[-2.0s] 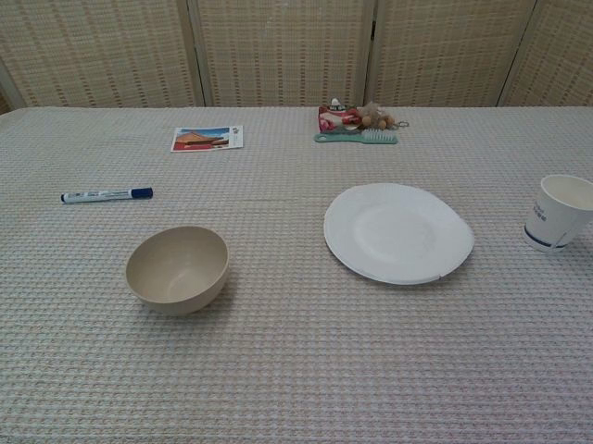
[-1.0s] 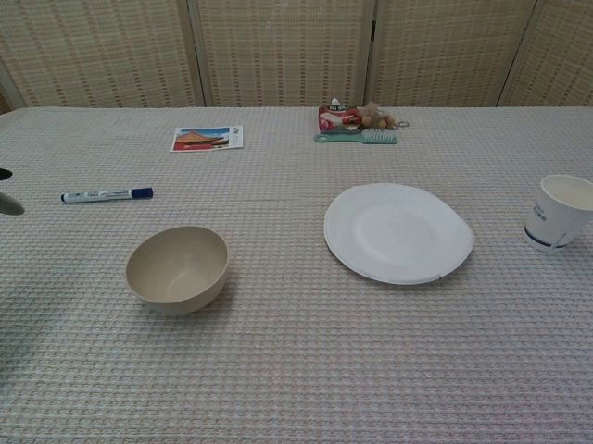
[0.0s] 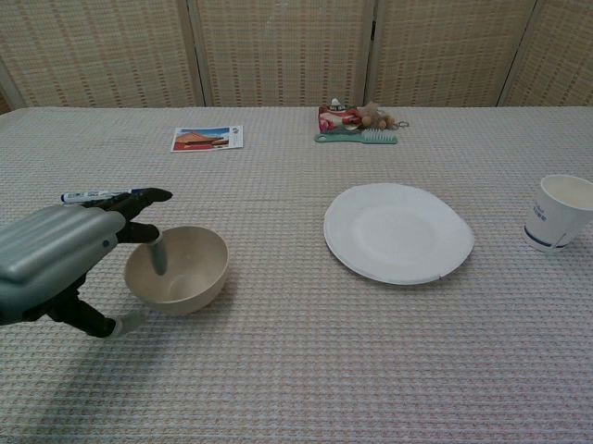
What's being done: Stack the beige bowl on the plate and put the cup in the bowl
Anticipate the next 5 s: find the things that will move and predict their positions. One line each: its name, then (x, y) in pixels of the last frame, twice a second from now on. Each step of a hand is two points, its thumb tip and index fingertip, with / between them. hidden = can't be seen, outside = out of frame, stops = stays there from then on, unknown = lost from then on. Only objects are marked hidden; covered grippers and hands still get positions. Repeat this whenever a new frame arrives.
beige bowl: (178, 269) (178, 269) (177, 268) (177, 267) (176, 267) (176, 267) (159, 258) (174, 225) (246, 200) (315, 192) (370, 191)
left robot hand: (145, 317)/(161, 274) (162, 321)/(174, 285) (168, 308)/(163, 290) (164, 310)/(156, 295) (162, 311)/(155, 296) (161, 312)/(155, 297) (160, 302)/(150, 289) (175, 273)/(163, 258) (237, 248)/(229, 232) (301, 237)/(296, 222) (349, 228)/(345, 214)

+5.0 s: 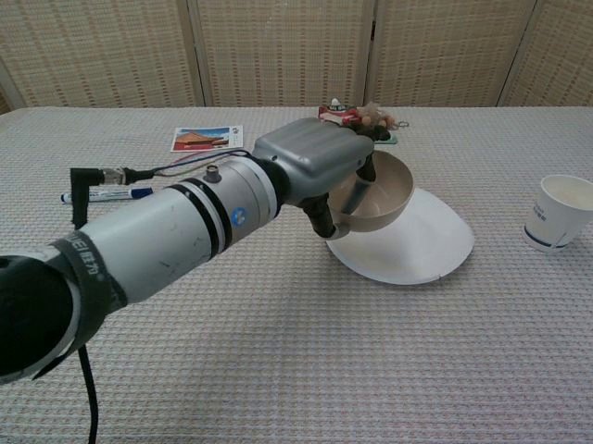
beige bowl: (370, 191) (385, 191) (390, 212) (398, 221) stops
left robot hand: (349, 228)/(345, 214) (369, 225)/(364, 212) (376, 246)/(373, 233) (391, 254)/(394, 237) (398, 249)/(413, 228) (398, 251)/(421, 228) (394, 256)/(447, 192) (391, 246)/(450, 173) (232, 185)/(280, 86) (42, 169)/(80, 55) outside

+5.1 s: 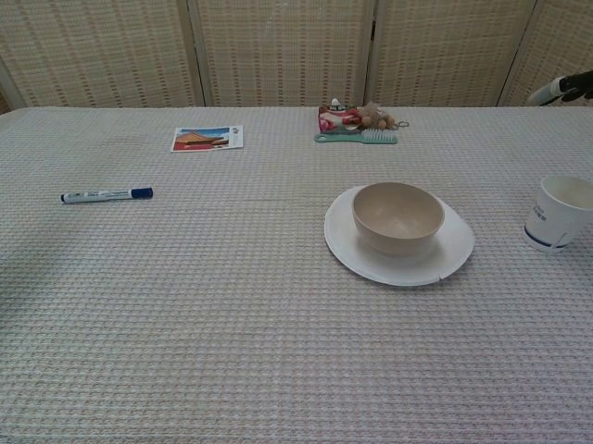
white paper cup: (561, 213) (561, 213) (566, 215) (555, 192) (497, 149) (425, 164) (400, 183) (397, 192) (394, 202) (400, 207) (400, 207)
right robot hand: (591, 168)/(527, 103) (591, 205)/(526, 144) (591, 221)/(536, 178) (573, 199)/(533, 172) (516, 155)/(473, 129) (443, 168)/(400, 143) (414, 188)/(376, 165) (411, 196)/(368, 168) (411, 206)/(357, 168) (437, 175)/(368, 128) outside

